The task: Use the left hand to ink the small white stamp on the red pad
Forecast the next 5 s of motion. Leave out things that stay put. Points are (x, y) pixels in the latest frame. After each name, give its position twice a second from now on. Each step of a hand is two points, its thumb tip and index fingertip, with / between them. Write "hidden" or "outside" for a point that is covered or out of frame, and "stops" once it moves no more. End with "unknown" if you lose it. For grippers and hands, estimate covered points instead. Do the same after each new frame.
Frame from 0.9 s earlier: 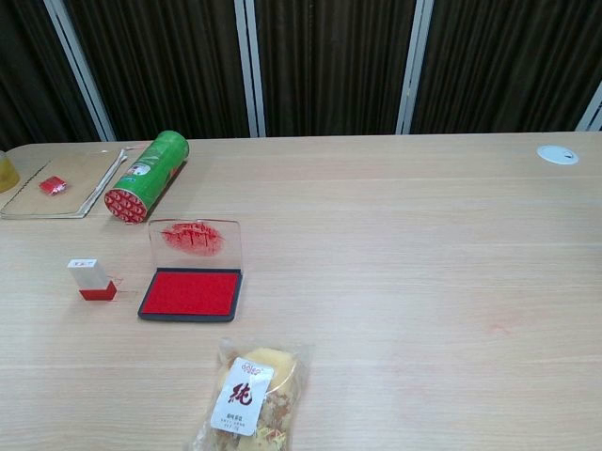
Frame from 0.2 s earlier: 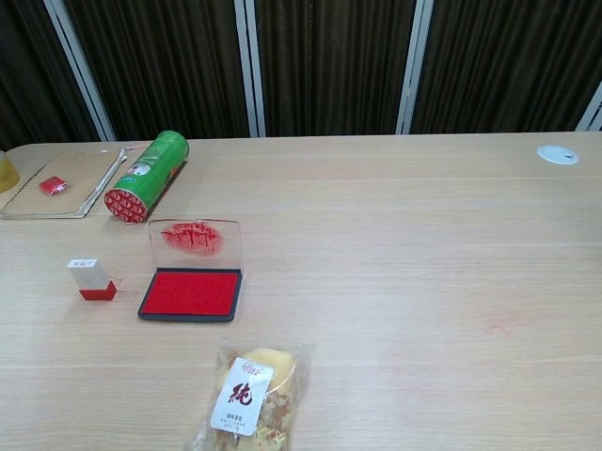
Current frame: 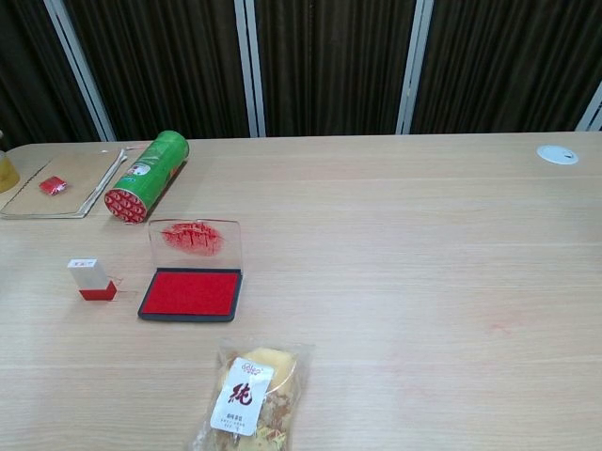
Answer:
small white stamp with red base: (92, 280) (92, 280) (92, 280) (92, 280) (92, 280) (92, 280) (93, 279) (98, 267) (138, 253) (169, 268) (174, 279)
left robot hand: outside (38, 262)/(67, 210) (67, 268)/(90, 236) (77, 273)/(99, 244) (81, 273)/(103, 249) (81, 273)/(98, 257) (85, 274)/(98, 261) (91, 262)/(103, 250) (131, 248)/(144, 236) (164, 263)/(175, 251) (170, 276)/(182, 262)

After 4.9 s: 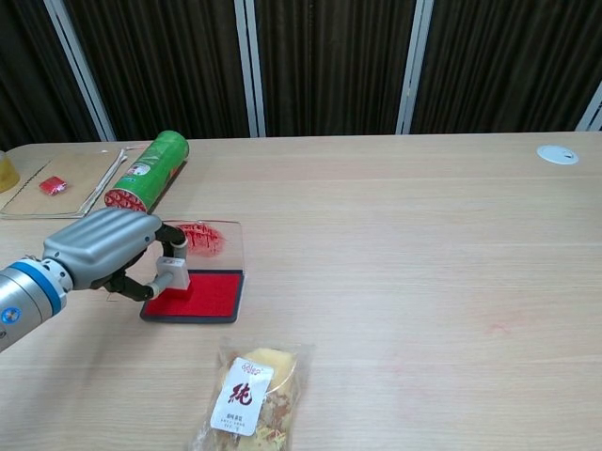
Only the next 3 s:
small white stamp with red base: (174, 278) (174, 280) (170, 267) (126, 245) (108, 254) (105, 269) (107, 275)
left robot hand: (170, 275)/(182, 261) (171, 279)/(182, 264) (167, 266)/(177, 250) (121, 242)/(132, 227) (103, 251)/(114, 237) (99, 269)/(112, 253) (101, 280)/(115, 258)

